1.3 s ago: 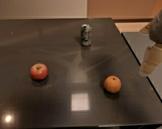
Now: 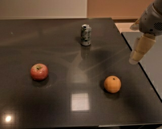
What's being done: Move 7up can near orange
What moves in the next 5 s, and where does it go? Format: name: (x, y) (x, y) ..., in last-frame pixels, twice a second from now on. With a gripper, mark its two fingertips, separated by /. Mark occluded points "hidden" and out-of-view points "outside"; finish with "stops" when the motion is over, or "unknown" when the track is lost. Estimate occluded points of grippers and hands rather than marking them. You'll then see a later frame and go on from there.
7up can: (86, 35) (86, 35) (86, 35) (86, 35) (86, 35) (86, 35) (86, 35) (86, 35) (86, 34) (89, 34) (94, 34)
robot gripper: (132, 62)/(130, 28) (118, 55)/(121, 26) (107, 50)/(113, 26) (97, 46)/(105, 28) (90, 42)/(98, 27) (86, 41)/(92, 27) (83, 39)/(88, 28) (82, 37)/(86, 30) (82, 36)/(85, 29) (85, 35)/(88, 29) (91, 36)/(94, 28)

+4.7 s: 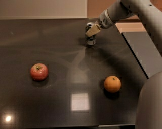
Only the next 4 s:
7up can: (91, 34) (96, 35) (100, 39) (102, 45) (103, 52) (104, 58) (104, 62) (104, 63) (103, 64)
robot gripper: (87, 35)/(89, 29) (92, 37)/(95, 29) (96, 42)/(99, 34) (98, 48)/(101, 39) (99, 55)/(102, 45) (101, 62)/(102, 51) (101, 66)/(103, 55) (101, 68)/(103, 52) (102, 75)/(107, 45)

